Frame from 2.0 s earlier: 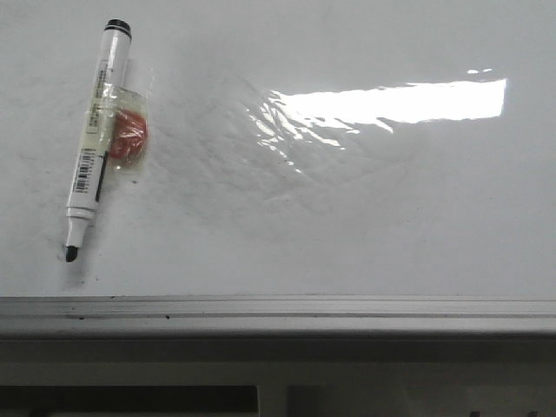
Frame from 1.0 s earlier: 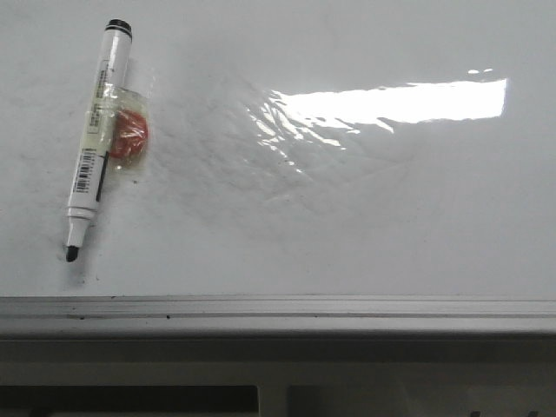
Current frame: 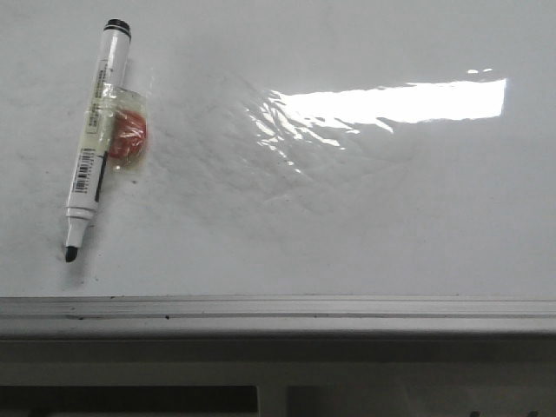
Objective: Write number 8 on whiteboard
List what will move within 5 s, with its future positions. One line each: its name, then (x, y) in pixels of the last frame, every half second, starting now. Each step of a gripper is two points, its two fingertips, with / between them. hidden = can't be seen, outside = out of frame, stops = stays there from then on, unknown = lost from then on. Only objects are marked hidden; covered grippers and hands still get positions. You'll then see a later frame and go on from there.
white marker with taped red magnet: (102, 135) (102, 135) (102, 135) (102, 135) (102, 135) (102, 135) (102, 135) (140, 116) (178, 98) (205, 89) (196, 101)
left gripper: outside outside outside outside outside (35, 164)/(2, 155) (129, 182)/(76, 162) (146, 176)/(104, 151) (164, 169)/(131, 140) (182, 169)/(153, 132) (181, 177)/(151, 140)
right gripper: outside outside outside outside outside outside outside outside (354, 50)/(415, 57) (225, 3)/(308, 14) (191, 57)/(236, 66)

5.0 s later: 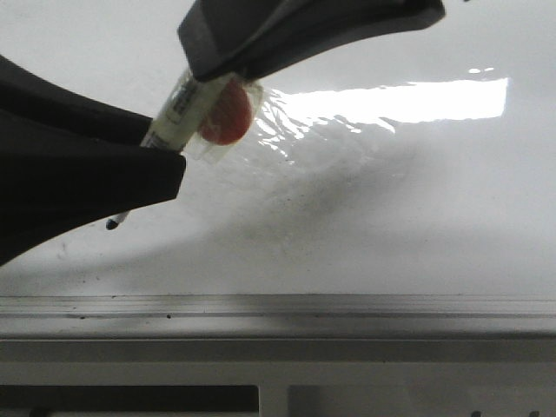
white marker with taped red magnet: (196, 101) (245, 41) (272, 9) (367, 36) (289, 19) (226, 42) (148, 77) (141, 88) (129, 120) stops
left gripper: (181, 177)/(151, 140) (77, 84)/(56, 52) outside outside outside (62, 81)/(28, 47) (157, 154)/(109, 111) (148, 145)/(100, 109) (146, 163)/(75, 83) outside outside
right gripper: (191, 57)/(236, 66) outside outside outside outside outside (132, 17)/(193, 24) (119, 11)/(212, 24) (146, 19)/(252, 36) outside outside

